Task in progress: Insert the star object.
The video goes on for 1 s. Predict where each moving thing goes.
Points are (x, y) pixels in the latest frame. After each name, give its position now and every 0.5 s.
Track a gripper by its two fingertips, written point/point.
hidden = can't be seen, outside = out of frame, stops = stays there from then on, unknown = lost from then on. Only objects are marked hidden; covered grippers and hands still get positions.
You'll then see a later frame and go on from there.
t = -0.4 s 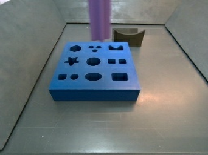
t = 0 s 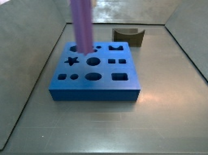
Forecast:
purple star peg: (83, 25) (69, 32) (66, 40)
robot gripper: (71, 7)/(92, 7) (58, 20)/(77, 20) (56, 28)/(75, 28)

